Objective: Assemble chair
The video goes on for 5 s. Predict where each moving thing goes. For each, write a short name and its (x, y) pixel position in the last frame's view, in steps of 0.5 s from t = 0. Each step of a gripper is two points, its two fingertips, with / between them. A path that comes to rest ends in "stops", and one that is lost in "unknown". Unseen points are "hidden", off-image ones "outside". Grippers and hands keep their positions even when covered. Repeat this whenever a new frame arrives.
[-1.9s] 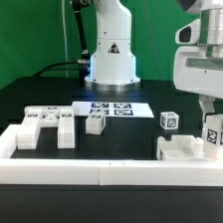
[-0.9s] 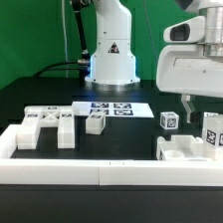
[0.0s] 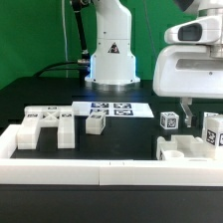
gripper: (196, 126)/outside (197, 127)/outside (207, 127)/outside (207, 127)/outside (208, 126)/outside (212, 125)/outside (208, 124)/outside (200, 124)/outside (197, 125)/outside (197, 127)/outside (196, 128)/outside

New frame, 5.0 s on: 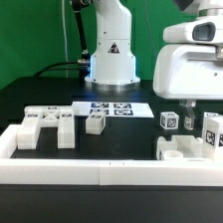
white chair seat: (189, 153) (187, 151) (187, 151) (179, 151) (178, 151) stops
white chair leg: (216, 139) (214, 139) (214, 139) (204, 139) (202, 139) stops
gripper: (196, 128)/outside (206, 128)/outside (205, 127)/outside (198, 127)/(218, 130) (185, 125)/(216, 131) (177, 107)/(219, 112) (174, 107)/(217, 112) (128, 104)/(165, 107) (106, 106)/(143, 110) (63, 105)/(98, 108) (64, 106)/(99, 108)

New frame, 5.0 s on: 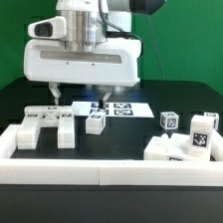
white chair leg: (96, 122) (96, 122) (96, 122) (96, 122) (96, 122) (96, 122) (96, 122) (96, 122) (96, 123) (103, 114) (108, 93)
gripper: (64, 106)/(99, 108) (71, 110)/(105, 110) (75, 111)/(108, 111) (74, 112)/(106, 113) (79, 115)/(111, 116) (84, 118)/(116, 119) (82, 120)/(114, 121) (82, 121)/(113, 122) (88, 123)/(102, 124) (93, 116)/(107, 117) (99, 91)/(115, 92)

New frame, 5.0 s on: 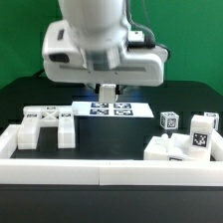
white chair leg: (108, 93) (107, 96) (110, 99) (118, 103) (127, 105) (145, 108) (151, 112) (153, 116) (157, 120) (161, 126) (161, 129)
gripper: (99, 91)/(115, 92) (99, 96)/(114, 96) (102, 93)/(118, 94) (107, 91)/(124, 92) (112, 90)/(130, 91) (141, 93)/(160, 94) (141, 97)/(160, 98) (145, 103)/(164, 104) (149, 105)/(168, 106) (153, 109)/(172, 110) (152, 114)/(171, 115)

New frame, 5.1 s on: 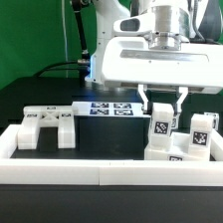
white chair leg: (161, 129) (162, 129) (157, 130) stops
gripper: (152, 113)/(171, 115) (153, 113)/(171, 115) (143, 115)/(180, 118) (141, 115)/(181, 118) (135, 99)/(177, 102) (136, 103)/(177, 106) (140, 108)/(180, 107) (139, 109)/(179, 108) (134, 114)/(176, 113) (133, 116)/(174, 116) (145, 117)/(164, 117)

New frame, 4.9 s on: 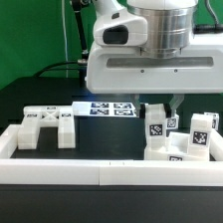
white chair seat: (177, 150) (177, 150) (183, 150) (186, 151) stops
white chair leg: (200, 137) (201, 137) (208, 137) (212, 137) stops
white chair leg: (156, 130) (155, 130) (162, 130) (166, 130) stops
gripper: (144, 117)/(165, 117) (145, 116)/(164, 118) (154, 114)/(170, 120) (160, 113)/(170, 121) (166, 113)/(170, 121) (163, 109)/(173, 126) (155, 110)/(183, 126) (151, 114)/(189, 124) (148, 116)/(190, 118) (146, 117)/(187, 117) (157, 117)/(176, 118)

